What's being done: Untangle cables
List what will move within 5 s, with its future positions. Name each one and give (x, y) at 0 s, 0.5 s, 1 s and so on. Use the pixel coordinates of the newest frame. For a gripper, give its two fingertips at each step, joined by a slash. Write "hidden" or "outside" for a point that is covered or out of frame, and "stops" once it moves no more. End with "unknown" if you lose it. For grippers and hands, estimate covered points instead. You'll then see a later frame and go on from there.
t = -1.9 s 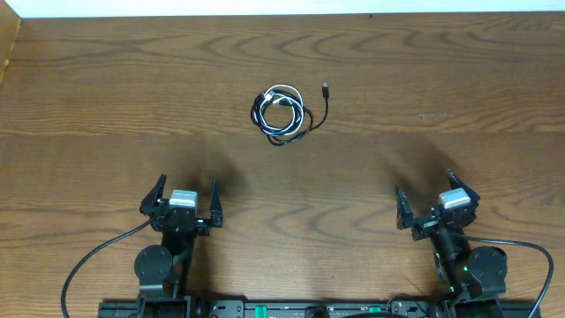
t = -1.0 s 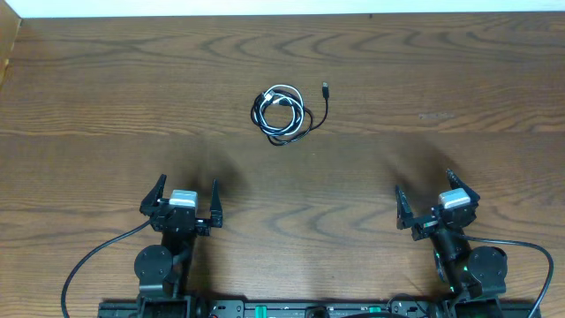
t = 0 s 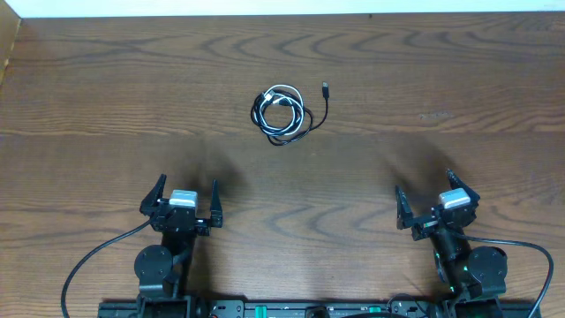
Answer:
robot's right gripper: (397, 186)/(444, 173) (397, 186)/(444, 173) (397, 186)/(444, 173) (397, 186)/(444, 173) (403, 184)/(451, 173) (404, 181)/(451, 174) (402, 168)/(448, 160) (399, 161)/(445, 151) (399, 159)/(445, 151) (399, 156)/(446, 148) (400, 150)/(446, 143)

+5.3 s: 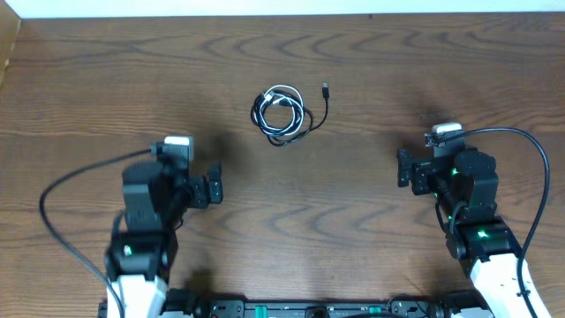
white cable: (281, 110) (281, 110) (281, 110) (281, 110) (285, 115) (291, 122) (318, 162) (336, 183) (338, 185) stops
short black cable: (279, 115) (279, 115) (279, 115) (279, 115) (283, 118) (288, 123) (313, 161) (331, 180) (333, 182) stops
long black cable: (288, 116) (288, 116) (288, 116) (288, 116) (292, 120) (297, 125) (322, 170) (338, 192) stops
robot's left gripper: (174, 159)/(219, 164) (184, 134)/(228, 142) (190, 113)/(229, 107) (207, 105)/(242, 93) (247, 128)/(277, 114) (267, 134)/(269, 133) (294, 161)/(297, 161) (322, 171)/(324, 172) (308, 169)/(318, 172) (313, 171)/(324, 175) (318, 172)/(329, 177)
robot's right gripper: (399, 150)/(445, 143) (399, 154)/(445, 147) (399, 152)/(445, 145) (399, 151)/(445, 144) (399, 151)/(445, 144) (398, 151)/(444, 144) (372, 152)/(410, 137) (368, 153)/(404, 146) (373, 154)/(410, 149) (375, 155)/(411, 151) (374, 158)/(410, 156)

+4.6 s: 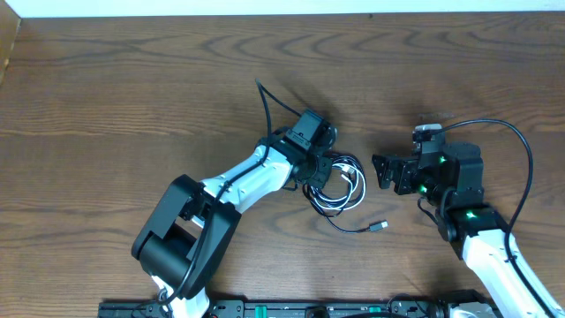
white cable: (339, 185) (342, 186) (342, 190) (342, 193) (349, 200) (337, 178) (335, 154) (334, 176) (331, 187) (315, 149) (273, 149)
short black cable: (333, 182) (335, 183) (338, 183) (340, 184) (346, 191) (340, 171) (328, 145) (333, 168) (334, 179) (312, 147) (267, 146)
long black cable: (339, 194) (341, 195) (344, 196) (347, 197) (354, 204) (345, 189) (350, 157) (342, 180) (337, 188) (337, 156) (311, 148)
robot's left gripper: (316, 170)/(327, 175) (317, 171)/(328, 177) (316, 172)/(317, 172) (324, 167)/(325, 168) (335, 178)/(337, 179) (325, 162)/(327, 163) (298, 144)/(299, 144) (323, 156)/(324, 156) (341, 169)/(342, 170) (282, 131)/(284, 131) (240, 125)/(241, 125)
robot's right gripper: (375, 157)/(410, 154) (374, 158)/(410, 156) (376, 158)/(413, 156) (361, 167)/(389, 155) (355, 171)/(367, 162) (379, 172)/(379, 172) (430, 178)/(434, 180) (370, 154)/(390, 150) (358, 169)/(360, 168) (416, 180)/(416, 180) (431, 165)/(437, 167)

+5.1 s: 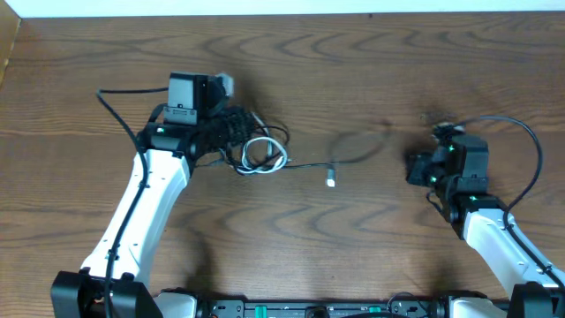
white cable: (263, 151) (320, 162) (313, 157) (312, 157) (305, 157) (305, 161) (354, 165) (368, 148) (348, 137) (341, 151) (336, 159)
short black cable: (257, 148) (311, 162) (309, 159) (309, 159) (313, 160) (315, 163) (352, 166) (367, 154) (346, 138) (344, 157) (342, 173)
long black cable: (305, 148) (323, 128) (323, 127) (323, 127) (323, 127) (324, 130) (345, 134) (361, 139) (357, 129) (352, 130) (348, 130)
robot's left gripper: (252, 124)/(253, 124) (291, 122)/(305, 124) (266, 149)/(286, 150) (307, 165)/(322, 180) (322, 175)/(336, 190) (331, 183)/(332, 184) (373, 159)/(374, 160) (354, 112)/(355, 113) (254, 99)/(256, 99) (247, 128)/(257, 124) (309, 145)/(322, 149)
robot's right gripper: (406, 153)/(418, 155) (379, 157)/(392, 155) (380, 159)/(394, 157) (382, 159)/(396, 157) (382, 159)/(397, 157) (382, 159)/(397, 157) (370, 162)/(384, 158) (415, 182)/(434, 186) (453, 194)/(457, 196) (395, 151)/(395, 151) (364, 138)/(364, 138)

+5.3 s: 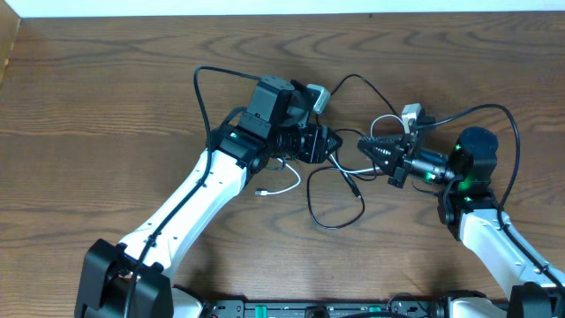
short black cable: (341, 181) (341, 183) (342, 185) (305, 138) (299, 124) (331, 140) (363, 164) (378, 187) (466, 149) (532, 146) (539, 161)
robot's left gripper: (325, 135)/(342, 142) (330, 134)/(340, 146) (347, 134)/(353, 142) (299, 76)/(300, 77) (270, 71)/(272, 72) (364, 91)/(365, 92) (377, 103)/(377, 105) (341, 137)/(359, 152) (274, 128)/(308, 140) (265, 124)/(304, 138) (247, 126)/(288, 129)
robot's right gripper: (359, 145)/(359, 145) (357, 152)/(357, 152) (356, 153)/(356, 153) (372, 154)/(381, 154) (393, 161)/(404, 163) (364, 138)/(375, 127) (376, 112)/(377, 111) (384, 147)/(384, 147) (545, 83)/(545, 83) outside (426, 124)/(462, 136)

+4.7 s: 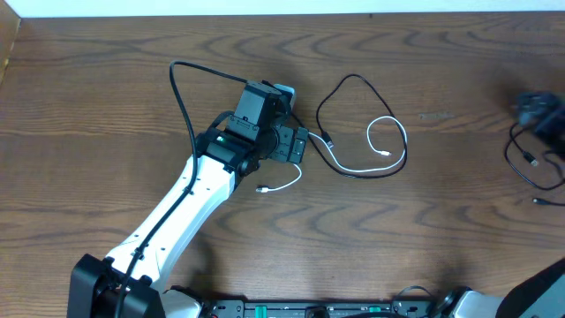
white cable: (332, 156) (332, 156) (332, 156) (331, 155) (341, 142) (407, 102) (466, 83) (459, 78) (454, 81) (453, 97) (486, 125)
long black cable: (344, 127) (344, 127) (344, 127) (344, 127) (348, 128) (365, 135) (397, 144) (426, 138) (443, 136) stops
robot's left gripper: (264, 124)/(304, 138) (227, 130)/(268, 125) (222, 136)/(263, 129) stops
robot's right gripper: (515, 95)/(543, 120) (383, 140)/(420, 128) (355, 174)/(381, 147) (357, 167)/(379, 139) (371, 150)/(371, 150) (432, 46)/(432, 46) outside outside (468, 20)/(468, 20) (459, 45)/(459, 45) outside

